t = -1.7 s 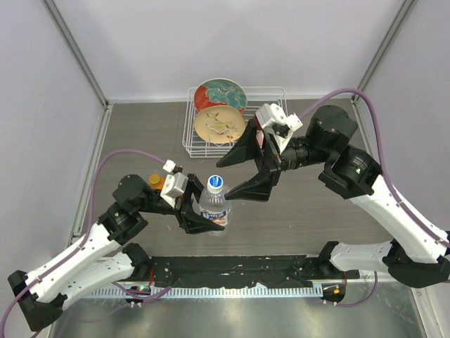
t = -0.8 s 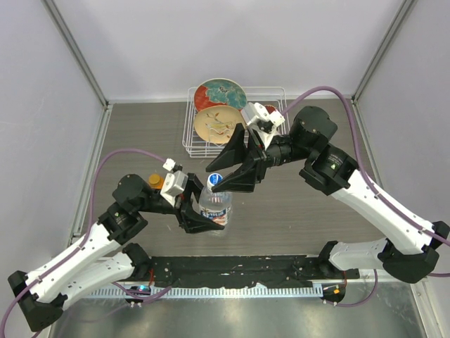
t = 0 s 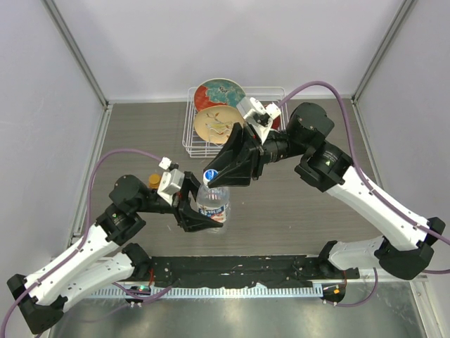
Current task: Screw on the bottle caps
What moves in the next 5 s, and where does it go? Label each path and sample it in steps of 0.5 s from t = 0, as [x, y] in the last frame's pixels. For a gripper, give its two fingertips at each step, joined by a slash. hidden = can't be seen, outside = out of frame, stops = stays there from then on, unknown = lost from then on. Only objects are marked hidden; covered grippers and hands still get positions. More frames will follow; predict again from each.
clear water bottle with blue cap: [213, 204] [214, 202] [215, 195] [214, 185] [209, 175] [202, 168] [199, 166] [211, 187] [214, 211] [214, 215] [214, 207]
robot's left gripper: [225, 204]/[223, 222] [224, 203]/[223, 220] [223, 196]/[225, 212] [220, 182]/[225, 197] [213, 173]/[222, 186] [203, 167]/[214, 178] [201, 164]/[213, 174] [213, 173]/[222, 186] [227, 212]/[222, 230] [226, 218]/[219, 236] [227, 205]/[224, 223]
robot's right gripper: [208, 182]/[204, 172] [210, 181]/[207, 172] [212, 175]/[211, 165] [209, 164]/[211, 155] [202, 155]/[208, 148] [197, 148]/[207, 145] [188, 157]/[209, 148] [215, 152]/[236, 135] [217, 202]/[214, 172] [206, 205]/[201, 190] [204, 190]/[203, 179]

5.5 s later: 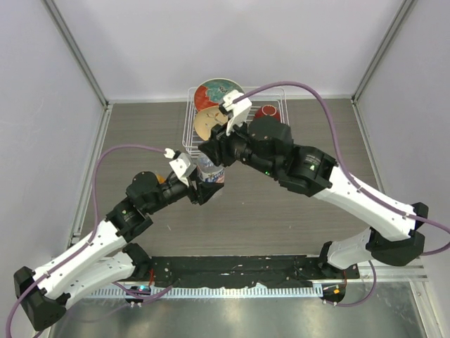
clear water bottle with blue cap: [211, 171] [204, 166] [212, 183] [211, 221] [208, 225] [208, 224] [211, 205] [207, 171] [201, 164] [201, 165] [210, 207]
robot's left gripper: [213, 169]/[222, 181] [204, 166]/[216, 177] [218, 181]/[224, 196] [223, 224]/[216, 242] [219, 232]/[209, 249] [219, 230]/[209, 247] [224, 203]/[222, 221] [209, 172]/[218, 183] [201, 168]/[213, 178] [204, 163]/[214, 175] [223, 208]/[220, 225]
robot's right gripper: [202, 146]/[210, 140] [200, 142]/[211, 140] [211, 142]/[236, 126] [210, 203]/[212, 169] [206, 214]/[202, 188] [203, 210]/[201, 201] [205, 186]/[206, 176] [199, 147]/[207, 142] [194, 143]/[207, 139] [190, 150]/[215, 138] [219, 195]/[224, 160]

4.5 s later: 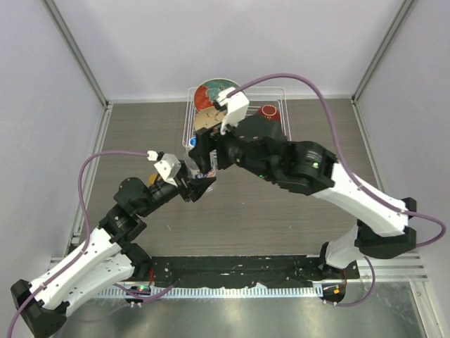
clear water bottle with blue cap: [201, 165] [211, 210] [206, 222] [205, 222] [206, 208] [208, 175] [205, 171] [210, 191] [207, 214] [206, 219] [208, 209]
robot's left gripper: [205, 164]/[215, 177] [223, 211]/[218, 229] [218, 226]/[209, 244] [217, 225]/[208, 243] [221, 209]/[216, 228] [211, 170]/[219, 183] [204, 167]/[215, 178] [220, 196]/[221, 212] [219, 219]/[211, 237] [218, 220]/[210, 237] [219, 214]/[212, 232]
robot's right gripper: [192, 151]/[216, 138] [218, 198]/[221, 162] [201, 209]/[197, 180] [197, 211]/[194, 198] [196, 190]/[197, 179] [203, 147]/[211, 142] [199, 144]/[210, 141] [214, 154]/[231, 131] [202, 196]/[205, 170] [199, 208]/[197, 186] [197, 196]/[197, 185]

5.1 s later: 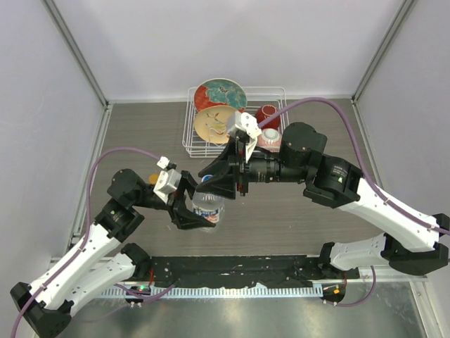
clear water bottle with blue cap: [208, 205] [210, 179] [208, 176] [206, 180] [205, 184] [195, 185] [192, 188] [193, 192] stops
robot's left gripper: [220, 205]/[216, 223] [216, 175]/[221, 190] [216, 177]/[221, 193] [210, 176]/[219, 202] [164, 156]/[188, 174] [134, 157]/[164, 164] [132, 159]/[162, 164] [134, 159]/[164, 163] [134, 159]/[164, 163] [139, 149]/[170, 152] [108, 139]/[135, 133]
robot's right gripper: [197, 184]/[198, 174] [199, 161]/[212, 147] [205, 160]/[212, 151] [200, 165]/[206, 157] [199, 168]/[206, 161] [189, 172]/[196, 166] [188, 176]/[195, 171] [185, 182]/[195, 175] [187, 184]/[201, 174] [178, 172]/[202, 156] [228, 161]/[257, 150]

